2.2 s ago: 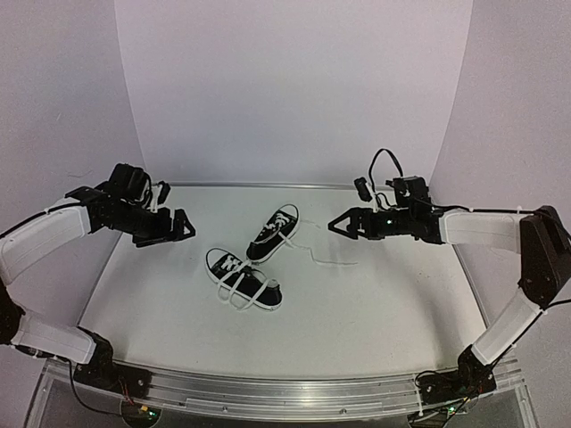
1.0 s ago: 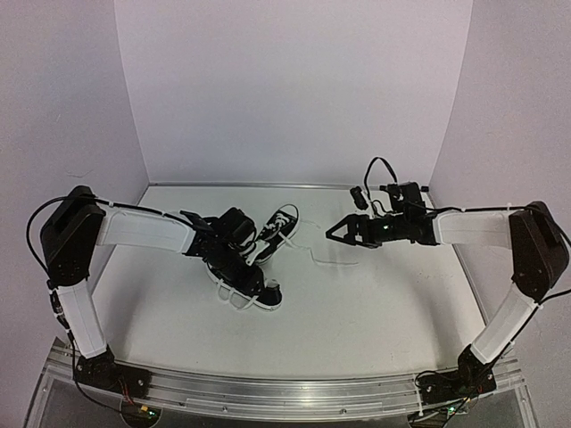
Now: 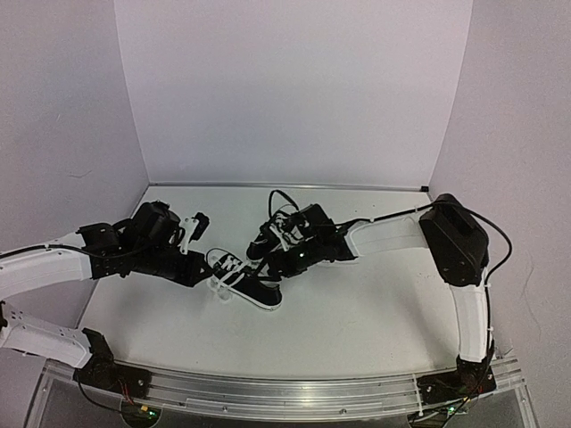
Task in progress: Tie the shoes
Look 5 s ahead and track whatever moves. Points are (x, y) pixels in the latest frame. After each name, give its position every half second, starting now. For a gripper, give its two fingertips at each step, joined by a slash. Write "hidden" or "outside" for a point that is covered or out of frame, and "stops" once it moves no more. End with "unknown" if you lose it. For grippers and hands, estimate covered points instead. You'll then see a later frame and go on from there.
black canvas sneaker: (244, 280) (254, 288) (279, 291) (300, 287) (309, 286) (311, 288) (312, 288) (310, 289) (306, 291) (312, 293) (316, 294)
white shoelace: (226, 279) (232, 286) (257, 291) (277, 290) (283, 290) (283, 292) (285, 293) (284, 293) (280, 292) (288, 293) (291, 293)
left gripper: (212, 274)/(212, 271) (212, 279)/(212, 276) (232, 306)/(232, 303) (244, 329)/(246, 326) (244, 320)/(247, 317) (259, 294)/(262, 290) (276, 294)/(280, 290) (275, 291)/(278, 288) (264, 282)/(268, 278) (275, 286)/(279, 283) (289, 294)/(293, 291)
right gripper: (254, 278)/(255, 272) (272, 290)/(274, 284) (298, 295)/(300, 291) (316, 294)/(318, 290) (324, 294)/(326, 290) (327, 296)/(328, 292) (327, 296)/(329, 292) (324, 298)/(326, 294) (319, 301)/(321, 297) (325, 304)/(327, 301) (330, 307)/(331, 303)

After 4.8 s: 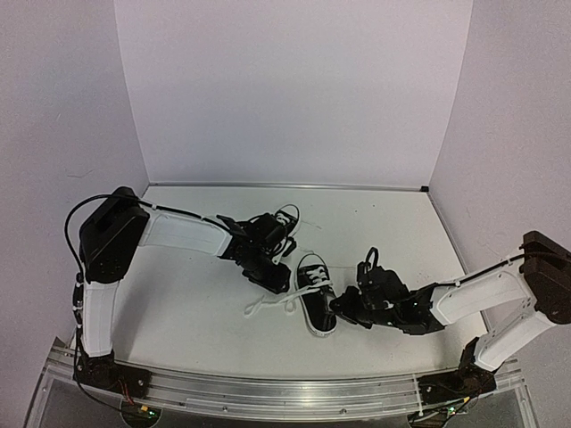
black canvas sneaker: (316, 294) (317, 294) (315, 295) (308, 292) (303, 292) stops
white shoelace: (291, 293) (292, 293) (290, 292) (279, 272) (287, 270) (299, 272) (299, 274) (299, 274) (299, 274) (302, 280) (300, 285)
left gripper: (285, 292)/(289, 289) (292, 295)/(296, 292) (275, 290)/(279, 289) (247, 237)/(250, 235) (290, 217)/(292, 215) (336, 223)/(338, 221) (335, 232)/(337, 229) (335, 233)/(337, 230) (336, 234)/(338, 231) (263, 253)/(271, 245) (247, 277)/(256, 274)
right gripper: (329, 307)/(331, 303) (330, 307)/(332, 303) (327, 308)/(329, 304) (311, 307)/(313, 303) (321, 284)/(322, 279) (364, 261)/(367, 255) (336, 253)/(338, 248) (330, 249)/(332, 244) (331, 239)/(333, 234) (337, 260)/(339, 257) (332, 298)/(331, 294)

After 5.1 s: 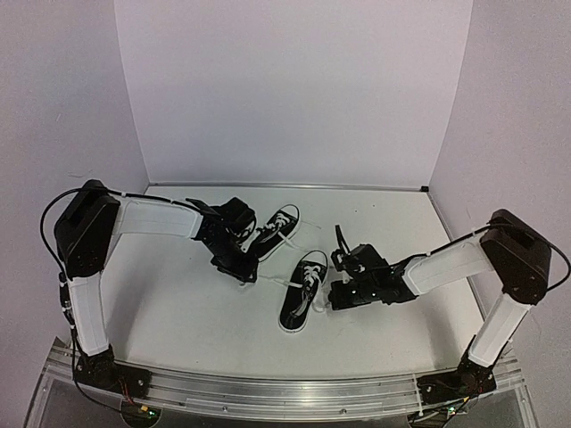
black canvas sneaker: (302, 292) (298, 291) (294, 291) (293, 291) (291, 294) (281, 307) stops
white shoelace: (299, 286) (292, 283) (284, 280) (288, 280) (292, 293) (279, 307) (278, 292) (258, 287) (247, 301) (248, 301) (251, 298)
left gripper: (247, 283)/(256, 280) (242, 277)/(248, 274) (237, 271)/(240, 269) (247, 280)/(250, 278) (270, 307)/(274, 304) (261, 322)/(265, 320) (261, 289)/(264, 286) (224, 289)/(225, 285) (222, 295)/(222, 284) (231, 292)/(233, 289) (242, 277)/(242, 274)
right gripper: (330, 307)/(329, 301) (324, 291)/(324, 287) (317, 275)/(318, 272) (321, 268)/(321, 265) (309, 300)/(309, 296) (298, 312)/(298, 308) (299, 265)/(300, 261) (241, 244)/(242, 241) (203, 280)/(204, 276) (260, 262)/(261, 257) (270, 287)/(272, 281)

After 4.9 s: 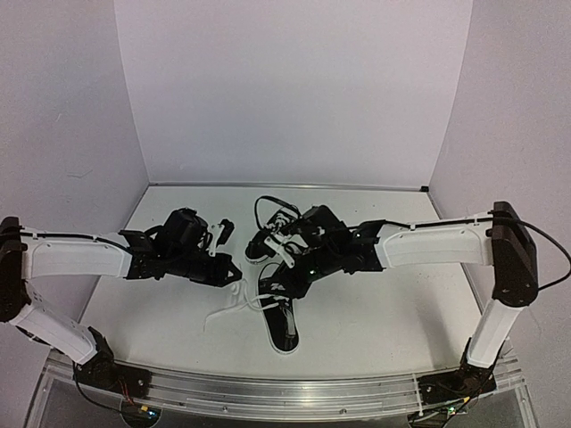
white shoelace: (251, 298) (252, 297) (252, 296) (260, 294) (263, 297) (265, 300) (268, 301) stops
left gripper: (241, 277)/(242, 275) (245, 275)/(246, 272) (249, 275)/(250, 273) (266, 270)/(267, 268) (273, 281)/(274, 278) (274, 291)/(276, 287) (279, 293)/(280, 289) (285, 296)/(287, 292) (286, 296)/(287, 291) (285, 294)/(287, 289) (267, 277)/(270, 272)
right gripper: (270, 285)/(272, 279) (270, 301)/(272, 296) (273, 299)/(275, 294) (276, 298)/(278, 293) (277, 293)/(279, 289) (280, 292)/(282, 288) (282, 300)/(284, 295) (276, 311)/(278, 308) (275, 310)/(277, 307) (278, 308)/(280, 305) (286, 304)/(287, 301)

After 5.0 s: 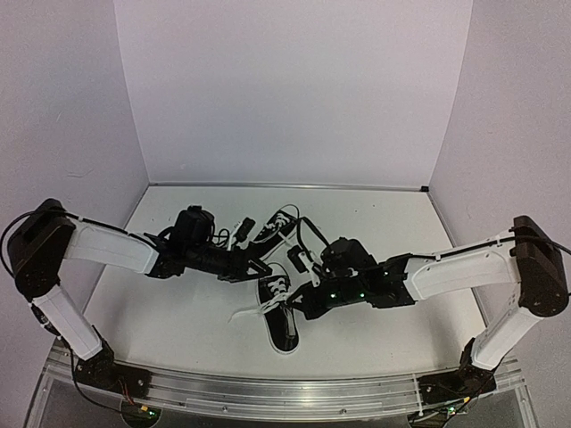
left gripper: (269, 276)/(272, 270) (238, 299)/(241, 294) (235, 319)/(242, 314) (230, 301)/(233, 298) (205, 266)/(207, 263) (178, 275)/(179, 271) (178, 281)/(179, 278) (180, 287)/(180, 284) (184, 273)/(186, 270) (189, 252)/(191, 247) (202, 241)/(204, 236)
right gripper: (285, 303)/(286, 300) (295, 310)/(296, 308) (296, 320)/(297, 317) (296, 320)/(297, 316) (316, 309)/(317, 305) (349, 313)/(350, 310) (364, 309)/(365, 306) (374, 307)/(374, 304) (357, 290)/(358, 285) (348, 252)/(349, 247) (313, 257)/(314, 253)

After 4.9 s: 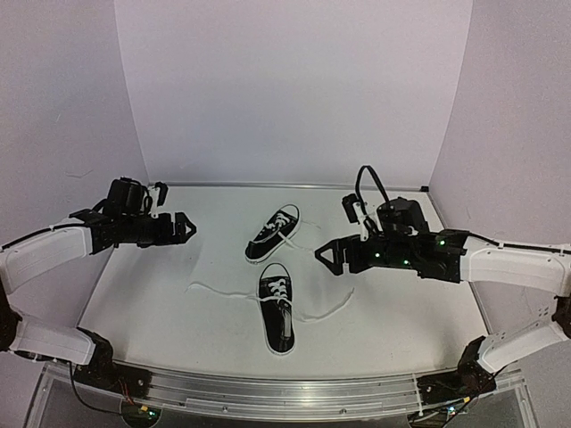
left gripper: (195, 232)/(196, 227) (230, 277)/(234, 272) (245, 302)/(253, 298) (250, 304)/(255, 301) (256, 291)/(259, 289) (270, 284)/(272, 281) (277, 282)/(279, 279) (277, 282)/(279, 279) (276, 286)/(278, 283) (274, 292)/(276, 289) (279, 292)/(281, 289)
right gripper: (315, 256)/(316, 251) (306, 263)/(307, 258) (307, 268)/(308, 262) (312, 266)/(312, 261) (312, 268)/(312, 262) (302, 276)/(302, 271) (285, 289)/(286, 284) (275, 288)/(277, 282) (277, 288)/(280, 282) (281, 284)/(282, 281) (283, 283)/(284, 279)

